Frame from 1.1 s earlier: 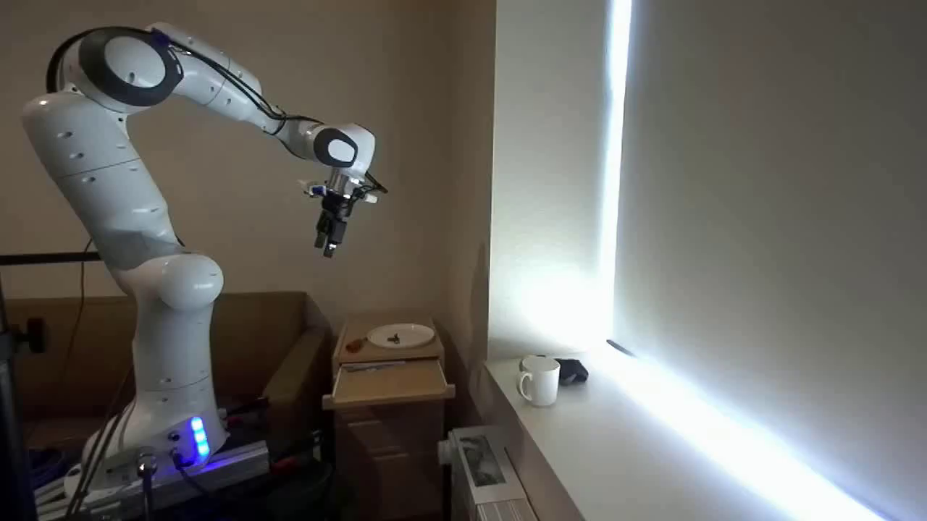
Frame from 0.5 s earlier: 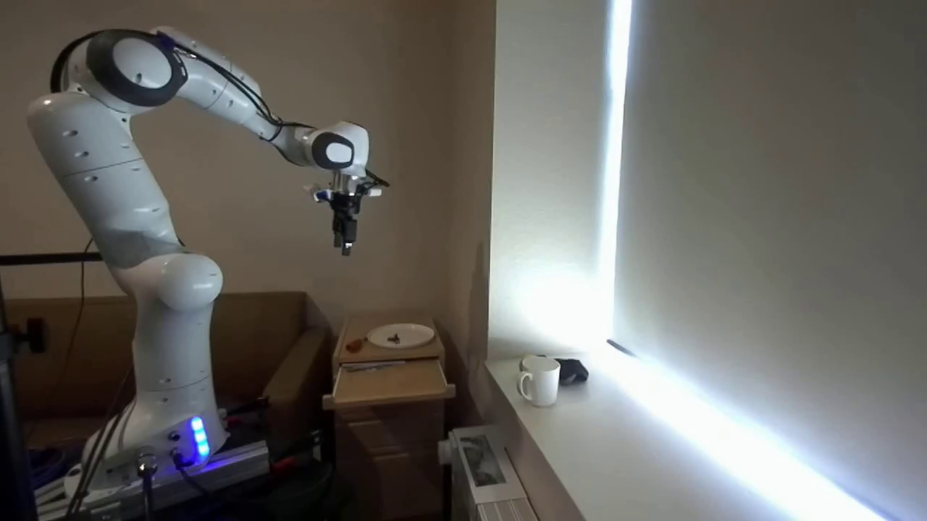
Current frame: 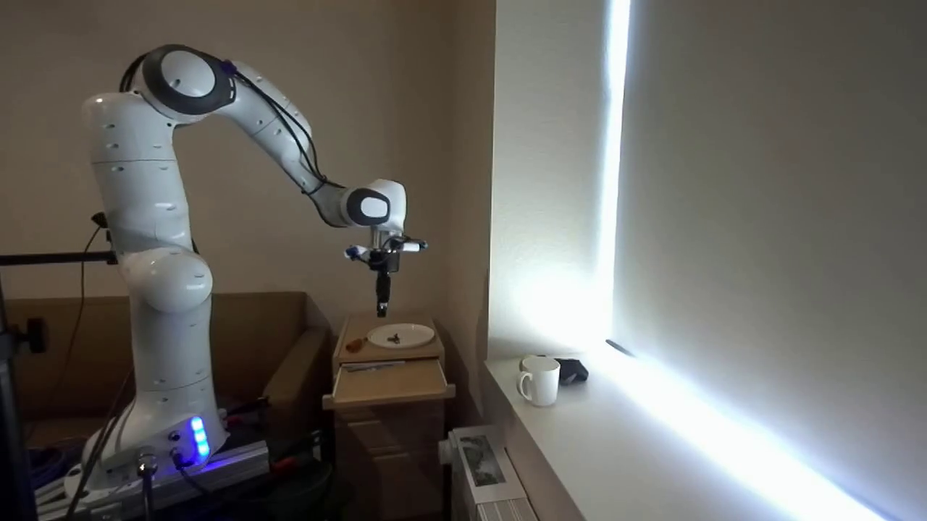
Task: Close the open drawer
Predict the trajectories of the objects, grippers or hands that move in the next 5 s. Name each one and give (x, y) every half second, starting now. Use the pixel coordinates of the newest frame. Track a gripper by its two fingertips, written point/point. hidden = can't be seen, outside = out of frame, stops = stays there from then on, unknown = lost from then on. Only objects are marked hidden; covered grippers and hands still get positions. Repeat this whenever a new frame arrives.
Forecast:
wooden drawer: (388, 384) (388, 384) (388, 384) (388, 384) (388, 384) (388, 384) (388, 382) (388, 376) (388, 369) stops
black robot gripper: (380, 310)/(382, 317) (377, 334)/(377, 342) (377, 369)/(377, 377) (376, 391)/(376, 402) (371, 403)/(370, 416) (364, 412)/(364, 428) (364, 414)/(365, 431) (364, 403)/(364, 418) (361, 392)/(361, 405) (357, 387)/(357, 399) (355, 384)/(355, 395)

